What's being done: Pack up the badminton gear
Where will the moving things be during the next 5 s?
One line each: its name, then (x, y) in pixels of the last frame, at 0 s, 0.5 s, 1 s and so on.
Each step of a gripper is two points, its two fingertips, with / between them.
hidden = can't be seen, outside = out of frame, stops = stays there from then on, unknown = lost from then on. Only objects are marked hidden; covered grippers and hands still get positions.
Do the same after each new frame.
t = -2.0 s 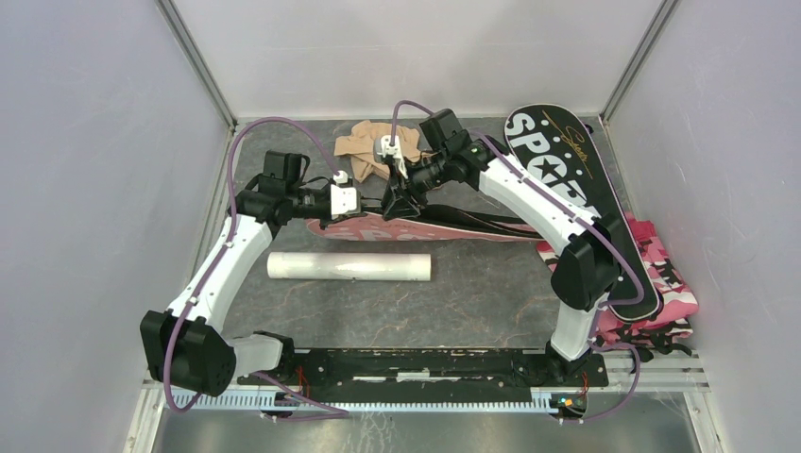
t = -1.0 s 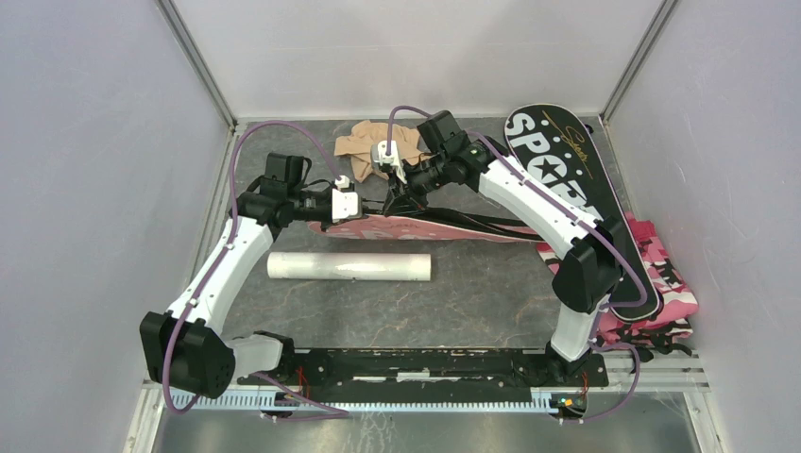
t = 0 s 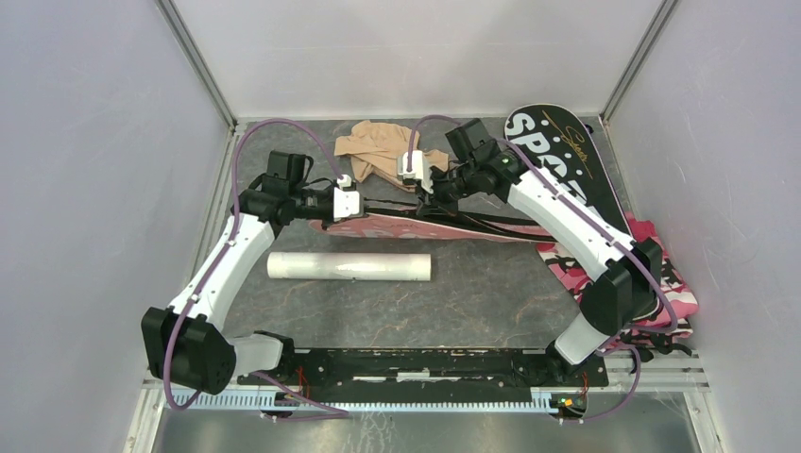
robot's left gripper: (368, 211)/(368, 213) (367, 209)/(367, 211) (367, 209)/(367, 211) (367, 209)/(367, 211) (367, 209)/(367, 211) (367, 209)/(367, 211) (367, 208)/(367, 210) (363, 201)/(364, 203) (360, 194)/(360, 196) (357, 191)/(358, 193) (342, 183)/(343, 185)
robot's right gripper: (418, 211)/(418, 211) (427, 217)/(427, 217) (415, 205)/(415, 189) (410, 214)/(409, 203) (409, 217)/(408, 209) (408, 213)/(408, 213) (414, 208)/(414, 208) (438, 208)/(438, 208) (469, 205)/(469, 205) (500, 208)/(500, 208) (566, 212)/(566, 212)

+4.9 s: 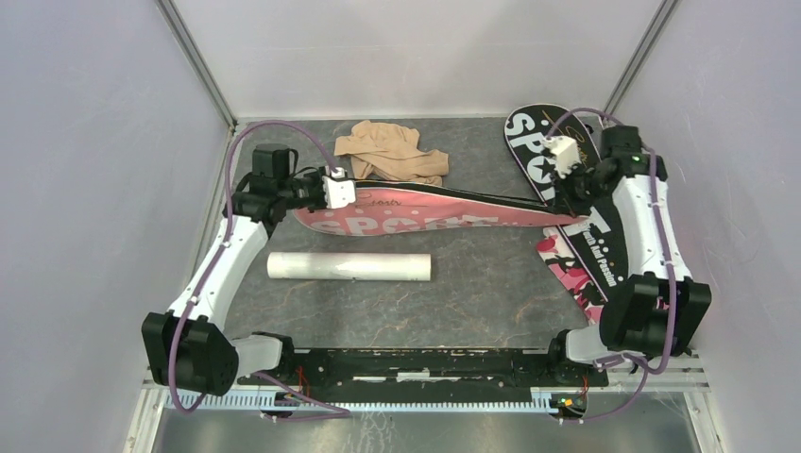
pink racket bag: (425, 210) (418, 210) (416, 210) (410, 207) (400, 201) (391, 195) (383, 186) (383, 179) (388, 187) stops
robot's left gripper: (346, 185)/(346, 187) (337, 182)/(337, 184) (337, 182)/(338, 184) (337, 179)/(337, 181) (340, 175)/(340, 177) (320, 150)/(326, 171) (293, 121)/(314, 155) (280, 111)/(306, 143) (289, 119)/(316, 151) (302, 139)/(327, 170) (307, 145)/(332, 176)
robot's right gripper: (555, 210)/(555, 210) (589, 227)/(589, 227) (584, 232)/(585, 232) (551, 216)/(568, 187) (475, 224)/(479, 198) (443, 200)/(443, 199) (425, 192)/(425, 191) (424, 177)/(427, 170) (441, 182)/(453, 156) (523, 186)/(544, 162) (539, 212)/(554, 191)

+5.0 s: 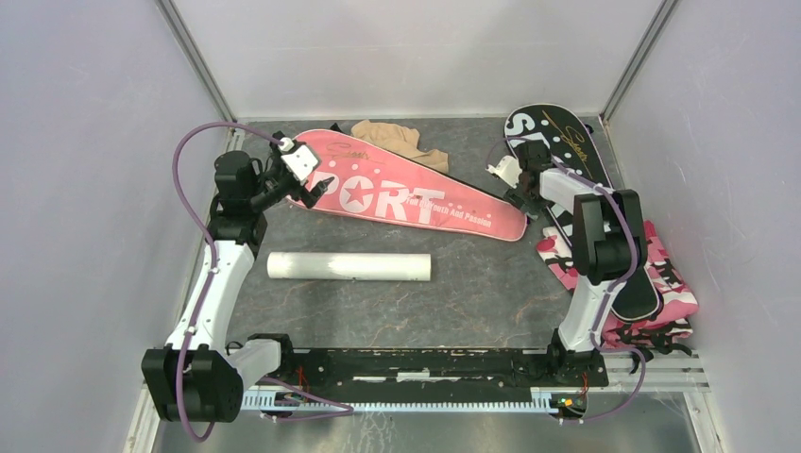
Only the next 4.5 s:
black racket bag: (578, 201) (569, 200) (536, 198) (510, 200) (506, 200) stops
robot's left gripper: (307, 145)/(332, 176) (307, 145)/(332, 176) (309, 148)/(334, 179) (309, 150)/(335, 180) (308, 151)/(336, 175) (295, 147)/(328, 158) (278, 144)/(315, 154) (272, 157)/(310, 165) stops
robot's right gripper: (539, 213)/(554, 191) (551, 199)/(551, 199) (539, 178)/(539, 178) (482, 206)/(489, 195) (493, 195)/(520, 169) (536, 179)/(576, 161) (534, 182)/(575, 167) (534, 190)/(575, 171) (531, 194)/(571, 174) (529, 197)/(568, 177)

